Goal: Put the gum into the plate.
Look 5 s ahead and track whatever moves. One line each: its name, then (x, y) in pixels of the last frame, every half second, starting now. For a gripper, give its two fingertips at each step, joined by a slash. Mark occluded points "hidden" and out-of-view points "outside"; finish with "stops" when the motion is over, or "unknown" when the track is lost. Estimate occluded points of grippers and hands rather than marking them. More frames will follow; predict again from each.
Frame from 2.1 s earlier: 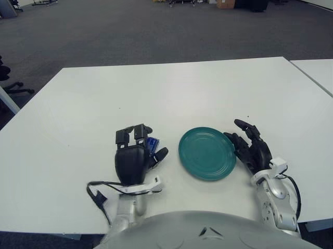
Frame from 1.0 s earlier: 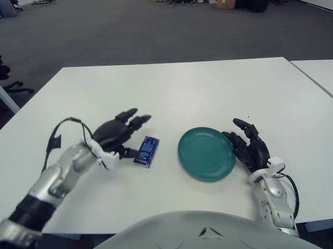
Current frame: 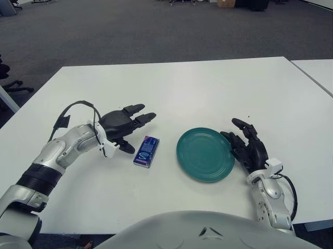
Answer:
left gripper: (134, 152)/(155, 115) (132, 157)/(157, 121) (132, 160)/(158, 124) (135, 158)/(158, 123) (138, 157)/(157, 122) (139, 157)/(156, 123) (139, 162)/(157, 128) (139, 165)/(157, 131) (138, 167)/(156, 132) (136, 168)/(154, 133) (136, 167)/(153, 132)

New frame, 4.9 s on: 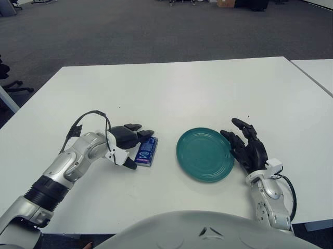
blue gum pack: (146, 151) (147, 151) (148, 149) (152, 150) (156, 152) (161, 151) (162, 151) (163, 151) (163, 152) stops
left gripper: (136, 168)/(153, 132) (135, 167)/(152, 130) (137, 165)/(153, 129) (141, 166)/(155, 130) (146, 167)/(158, 131) (152, 165)/(159, 132) (155, 158)/(158, 134) (157, 154)/(156, 137) (157, 154)/(155, 139) (157, 153)/(155, 139) (156, 154)/(154, 142)

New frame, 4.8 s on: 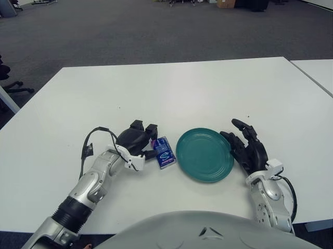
blue gum pack: (163, 153) (164, 158) (165, 161) (165, 163) (165, 165) (165, 165) (165, 165) (165, 165) stops
teal round plate: (205, 155) (205, 155) (205, 155) (205, 155) (205, 156) (205, 156) (205, 156) (204, 157) (202, 158) (201, 160) (202, 161)
left gripper: (157, 153)/(155, 140) (155, 156)/(152, 146) (151, 157)/(149, 150) (144, 155)/(146, 150) (138, 154)/(143, 151) (139, 154)/(154, 138) (140, 154)/(166, 125) (139, 158)/(172, 125) (138, 162)/(172, 132) (136, 166)/(173, 138) (141, 171)/(175, 143)

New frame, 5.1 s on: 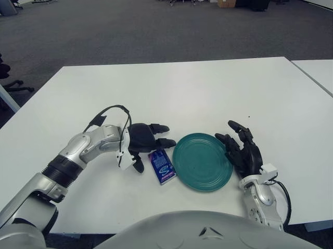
blue gum pack: (162, 166) (162, 166) (163, 165) (164, 165) (164, 162) (161, 154) (159, 134) (167, 127) (176, 137) (186, 151) (187, 159)
teal round plate: (202, 162) (203, 162) (205, 164) (206, 164) (206, 164) (206, 164) (206, 165) (206, 165) (205, 167) (204, 167) (203, 170)
left gripper: (142, 172)/(175, 144) (146, 172)/(177, 142) (150, 173)/(176, 148) (154, 173)/(175, 153) (154, 167)/(173, 153) (152, 158)/(171, 146) (151, 133)/(169, 124) (159, 125)/(176, 115) (167, 133)/(186, 124) (175, 146)/(197, 140) (177, 153)/(199, 150)

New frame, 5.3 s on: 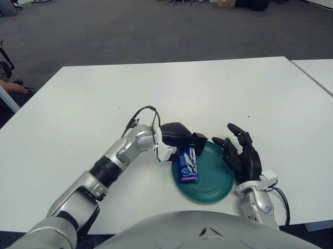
blue gum pack: (187, 163) (196, 165) (198, 165) stops
left gripper: (177, 157)/(199, 155) (181, 168)/(208, 149) (182, 172)/(214, 141) (188, 162)/(212, 125) (182, 131)/(191, 101) (158, 108)/(160, 94) (147, 126)/(149, 112) (135, 145)/(137, 130) (139, 147)/(142, 131) (144, 146)/(149, 128) (146, 146)/(151, 128)
right gripper: (227, 139)/(228, 125) (226, 139)/(227, 125) (225, 139)/(226, 126) (226, 139)/(226, 125) (226, 139)/(227, 125) (226, 138)/(228, 125) (228, 138)/(229, 125) (230, 138)/(231, 125) (233, 137)/(235, 124) (237, 137)/(238, 124) (238, 138)/(240, 125)

